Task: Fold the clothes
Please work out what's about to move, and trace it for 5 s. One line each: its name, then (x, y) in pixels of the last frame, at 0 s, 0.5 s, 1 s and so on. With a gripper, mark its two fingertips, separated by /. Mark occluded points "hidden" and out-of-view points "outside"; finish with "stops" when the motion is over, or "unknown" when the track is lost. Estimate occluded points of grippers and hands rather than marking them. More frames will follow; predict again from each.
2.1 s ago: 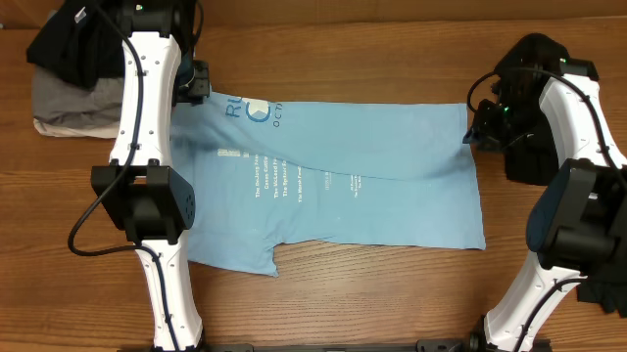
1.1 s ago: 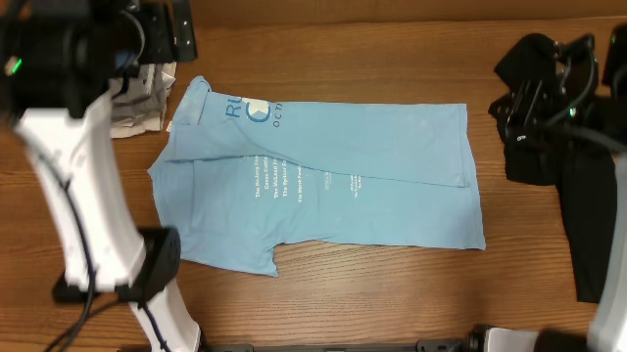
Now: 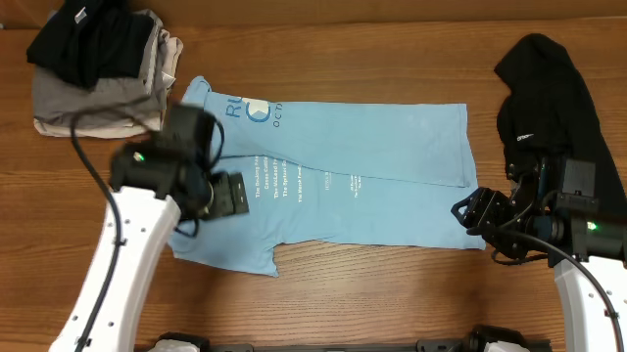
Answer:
light blue t-shirt: (309, 176) (309, 176) (309, 176) (310, 175) (311, 174) (311, 174) (311, 174) (312, 173) (314, 173) (318, 174) (318, 166)
robot's left gripper: (190, 218)/(239, 206) (215, 267)/(243, 252) (232, 276)/(242, 269) (237, 269)/(237, 269) (237, 243)/(238, 243) (238, 242)/(238, 242) (237, 239)/(237, 239) (226, 223)/(226, 223) (212, 214)/(212, 214) (210, 187)/(210, 187) (226, 137)/(226, 137)
robot's right gripper: (454, 210)/(479, 227) (454, 211)/(480, 228) (453, 210)/(479, 227) (451, 220)/(476, 238) (451, 236)/(471, 254) (457, 241)/(476, 262) (462, 238)/(474, 252) (461, 261)/(461, 261) (469, 251)/(469, 251) (486, 230)/(486, 230) (478, 184)/(478, 184)

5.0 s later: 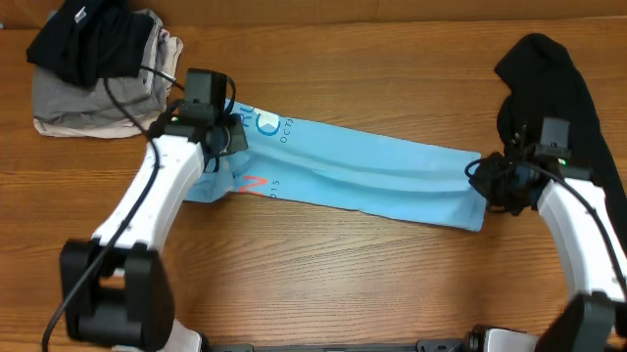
light blue t-shirt: (318, 166) (318, 166) (318, 166) (318, 166) (321, 167) (332, 170) (334, 172) (313, 168) (301, 166) stops
robot's left gripper: (226, 137)/(226, 137) (211, 133)/(253, 124) (187, 109)/(235, 102) (186, 108)/(235, 102) (186, 111)/(235, 106) (186, 111)/(235, 106) (186, 111)/(235, 106) (188, 111)/(236, 106) (188, 109)/(237, 104) (189, 111)/(237, 107) (192, 119)/(236, 122)
robot's right gripper: (478, 184)/(478, 184) (463, 180)/(474, 188) (454, 185)/(492, 207) (448, 191)/(476, 204) (453, 199)/(454, 199) (479, 216)/(479, 216) (485, 185)/(486, 185) (394, 161)/(394, 161) (342, 164)/(342, 164) (312, 160)/(328, 162) (375, 153)/(398, 161)

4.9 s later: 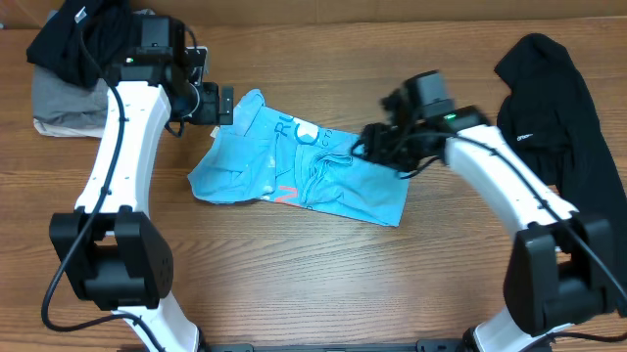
light blue t-shirt: (300, 166) (300, 166) (299, 166) (289, 162) (299, 166) (329, 177) (327, 181) (327, 181) (327, 181) (328, 180) (334, 173)
robot's left gripper: (185, 115)/(231, 115) (212, 137)/(249, 145) (232, 148)/(233, 148) (221, 125)/(222, 125) (271, 131)/(272, 131) (347, 151)/(352, 154) (344, 131)/(381, 157) (243, 67)/(289, 70) stops
robot's right gripper: (358, 153)/(380, 159) (392, 162)/(416, 170) (400, 166)/(410, 169) (395, 160)/(395, 160) (386, 169)/(386, 169) (439, 132)/(439, 133) (463, 126)/(472, 131) (381, 131)/(400, 132) (359, 150)/(373, 150) (365, 152)/(365, 152) (385, 117)/(408, 119)

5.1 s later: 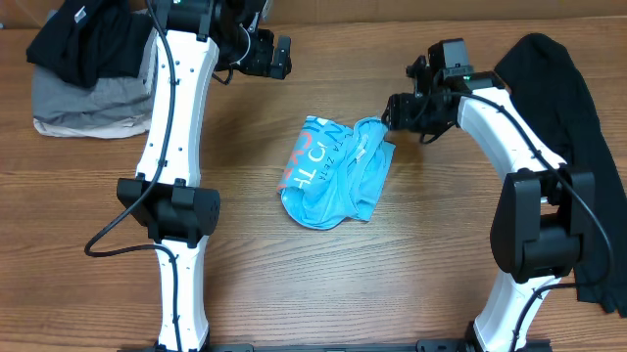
robot's left gripper: (244, 64)/(290, 68) (245, 76)/(291, 82) stops
robot's right gripper: (383, 123)/(409, 126) (371, 134)/(397, 142) (331, 149)/(359, 150) (323, 167)/(351, 163) (335, 160)/(363, 160) (341, 158)/(370, 158) (342, 154)/(366, 155) (346, 162)/(354, 162) (355, 171)/(355, 171) (369, 181)/(370, 181) (384, 196)/(406, 200)

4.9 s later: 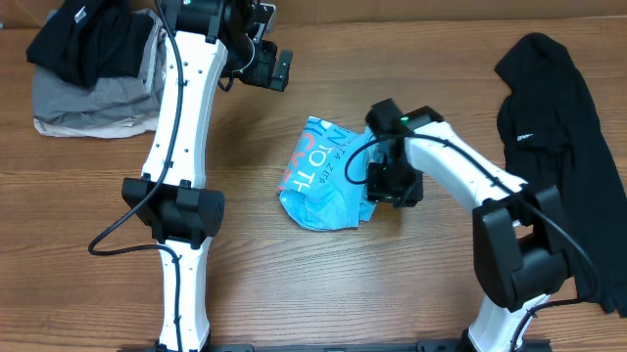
light blue t-shirt: (335, 174) (335, 174) (332, 169) (327, 160) (315, 142) (315, 142) (317, 141) (299, 132) (199, 94) (100, 55) (17, 24)
robot's left gripper: (240, 74)/(287, 82) (302, 105)/(343, 123) (332, 195)/(332, 195) (292, 170)/(303, 180) (287, 130)/(310, 148) (319, 149)/(339, 172) (326, 160)/(334, 171) (330, 166)/(331, 167) (283, 69)/(284, 70) outside/(115, 0) outside
robot's right gripper: (376, 202)/(397, 204) (429, 145)/(467, 162) (448, 142)/(483, 159) (448, 141)/(482, 157) (448, 138)/(482, 154) (448, 138)/(482, 154) (448, 138)/(482, 154) (448, 138)/(482, 154) (448, 140)/(482, 155) (446, 141)/(479, 157) (444, 142)/(476, 157)

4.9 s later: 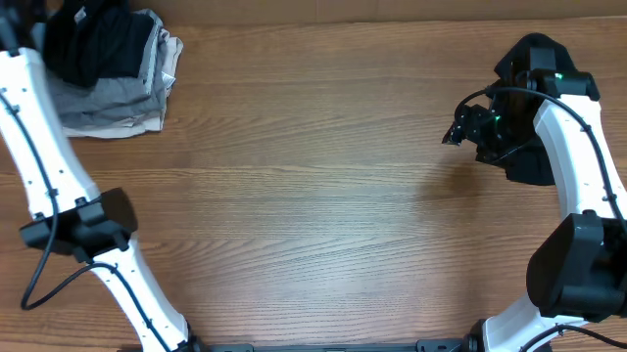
light blue t-shirt: (20, 24) (7, 24) (18, 38) (65, 38) (80, 45) stops
robot's left gripper: outside outside outside (64, 25)/(66, 25) (159, 26)/(203, 33) (148, 2)/(198, 11) (184, 7)/(232, 19) stops
robot's right gripper: (444, 142)/(476, 157) (444, 142)/(475, 157) (444, 141)/(475, 156) (444, 141)/(474, 156) (444, 141)/(475, 156) (445, 137)/(476, 152) (478, 110)/(530, 125) (484, 119)/(538, 133) (452, 111)/(510, 103) (436, 187)/(487, 173) (438, 198)/(488, 188)

